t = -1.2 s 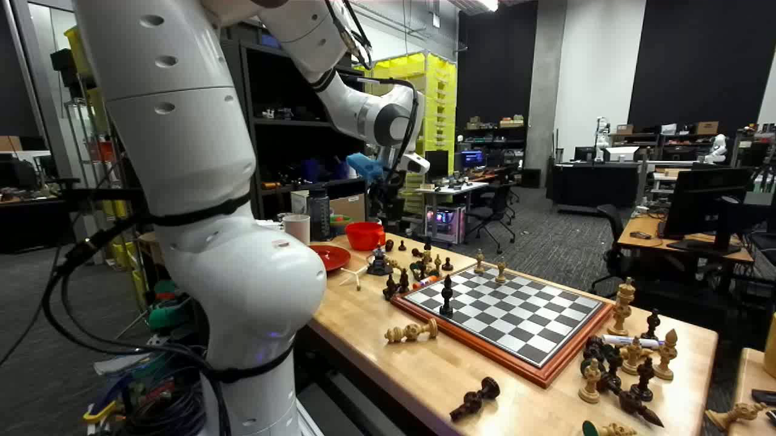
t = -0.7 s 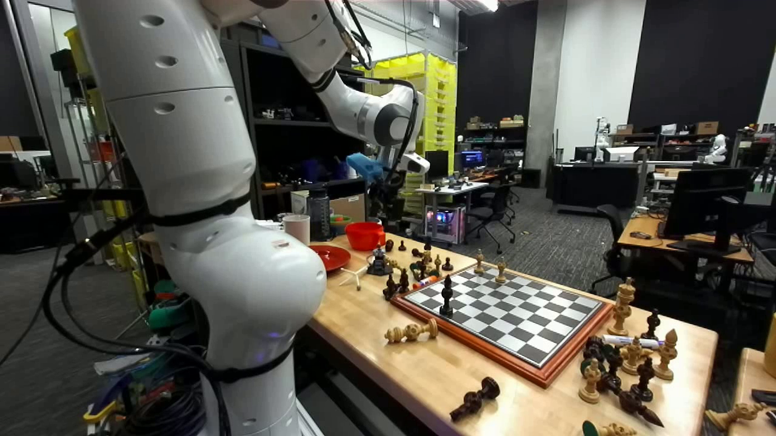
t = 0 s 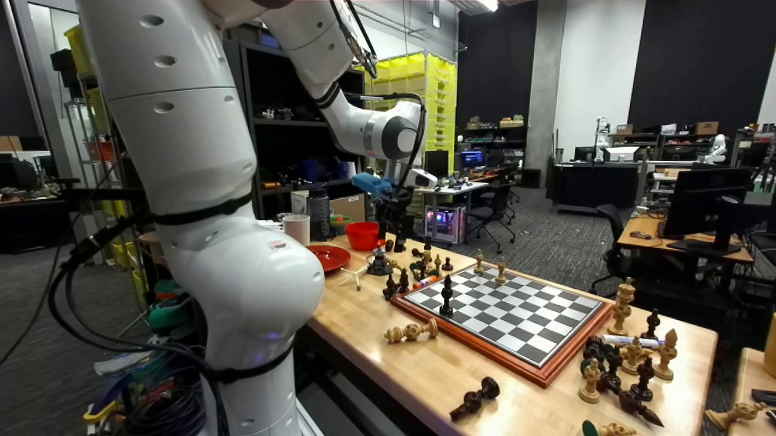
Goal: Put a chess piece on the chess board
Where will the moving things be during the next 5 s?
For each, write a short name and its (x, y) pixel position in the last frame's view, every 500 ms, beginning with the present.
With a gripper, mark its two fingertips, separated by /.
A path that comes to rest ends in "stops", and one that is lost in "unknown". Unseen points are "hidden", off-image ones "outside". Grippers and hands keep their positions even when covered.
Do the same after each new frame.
gripper: (397, 252)/(382, 240) (394, 275)/(378, 262) (402, 283)/(386, 270) (401, 290)/(392, 282) (397, 285)/(397, 285) (398, 273)/(394, 270) (392, 279)/(381, 269) (387, 280)/(381, 274) (385, 279)/(385, 279) (387, 279)/(384, 276) (392, 280)/(381, 270)

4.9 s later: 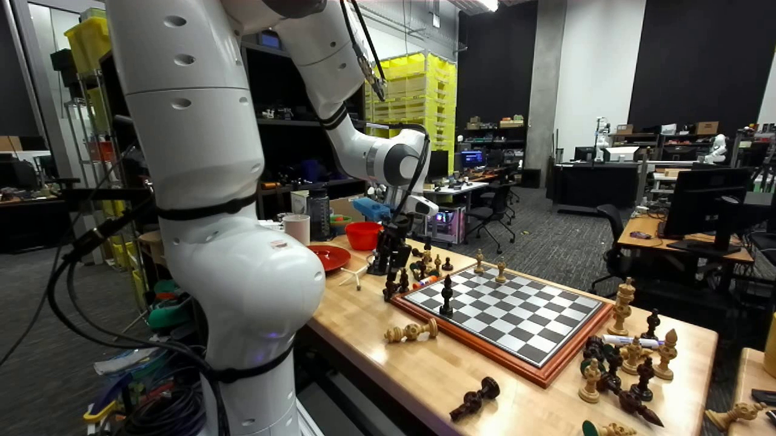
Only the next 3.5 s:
black chess piece: (390, 283) (390, 283) (391, 283) (396, 278) (402, 270) (416, 270) (426, 283) (428, 283)
gripper: (390, 281)/(382, 272) (393, 281)/(381, 270) (393, 287)/(389, 283) (396, 281)/(393, 277) (401, 264)/(397, 261) (419, 268)/(415, 265) (428, 277)/(424, 274) (434, 277)/(426, 270)

